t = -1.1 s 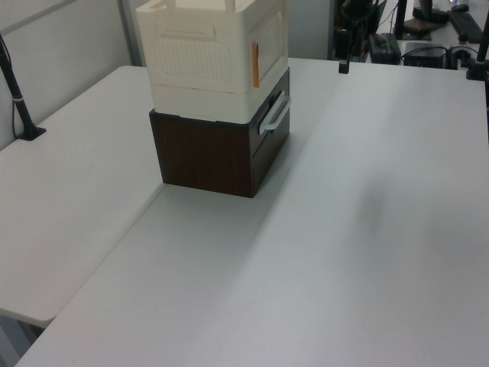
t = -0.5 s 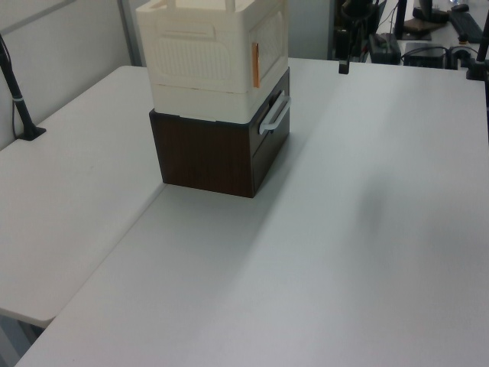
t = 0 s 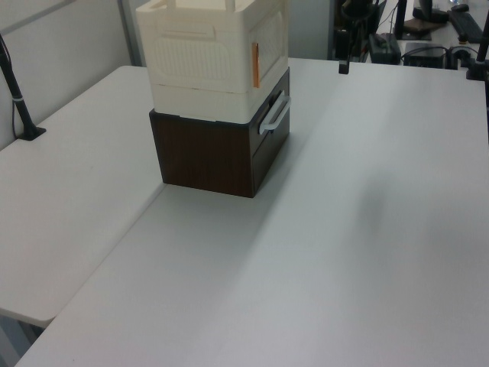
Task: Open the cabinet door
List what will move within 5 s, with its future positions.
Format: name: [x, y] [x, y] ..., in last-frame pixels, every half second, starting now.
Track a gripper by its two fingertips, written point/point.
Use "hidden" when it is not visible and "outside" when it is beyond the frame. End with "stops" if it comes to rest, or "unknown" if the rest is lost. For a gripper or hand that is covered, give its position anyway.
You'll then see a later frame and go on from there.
gripper: [355, 56]/[344, 72] [348, 55]/[337, 71] [316, 48]/[305, 64] [283, 38]/[270, 52] [271, 43]/[257, 55] [264, 44]/[252, 57] [258, 51]/[253, 58] [257, 55]/[254, 58] [272, 57]/[270, 60] [320, 56]/[312, 72] [309, 24]/[299, 40]

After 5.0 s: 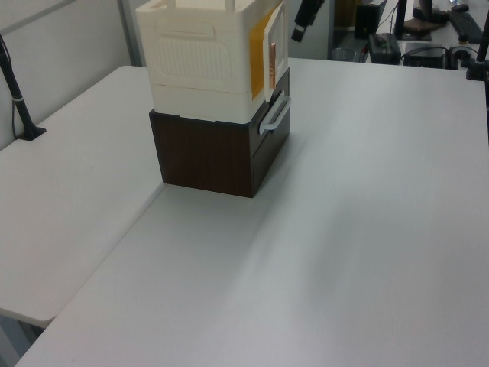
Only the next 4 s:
cream cabinet door with orange handle: [276, 48] [277, 48] [277, 48] [282, 49] [295, 48] [323, 40] [332, 27] stops
gripper: [306, 21]/[295, 37] [278, 8]/[267, 23] [261, 19]/[251, 35] [261, 32]/[253, 50] [279, 40]/[272, 58] [321, 32]/[313, 50] [332, 44]/[324, 63] [341, 56]/[331, 72] [348, 64]/[338, 80]

